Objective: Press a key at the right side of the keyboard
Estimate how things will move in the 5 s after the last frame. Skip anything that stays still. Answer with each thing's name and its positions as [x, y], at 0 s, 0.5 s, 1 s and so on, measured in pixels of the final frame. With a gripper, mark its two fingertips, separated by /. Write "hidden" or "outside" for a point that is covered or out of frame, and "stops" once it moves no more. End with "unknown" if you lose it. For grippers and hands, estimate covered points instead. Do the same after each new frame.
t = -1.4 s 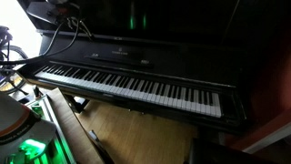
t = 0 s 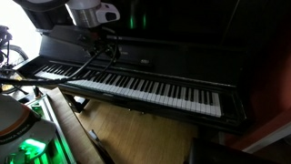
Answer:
gripper: [114, 66]/[96, 60] [121, 72]/[102, 67] [121, 71]/[102, 66] [138, 82]/[118, 76] [167, 90]/[146, 87] [177, 97]/[157, 93] [179, 97]/[160, 93] [186, 103]/[172, 100] [184, 101]/[181, 100] [184, 101]/[184, 101] [184, 103]/[184, 103]

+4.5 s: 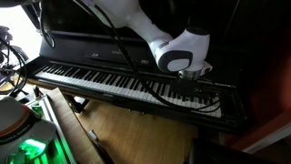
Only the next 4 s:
gripper: [184, 101]/[184, 101] [184, 103]/[184, 103] [184, 104]/[183, 104] [184, 105]/[184, 105] [184, 106]/[184, 106] [184, 106]/[184, 105] [188, 101]/[187, 101] [194, 97]/[182, 95] [197, 92]/[178, 89]

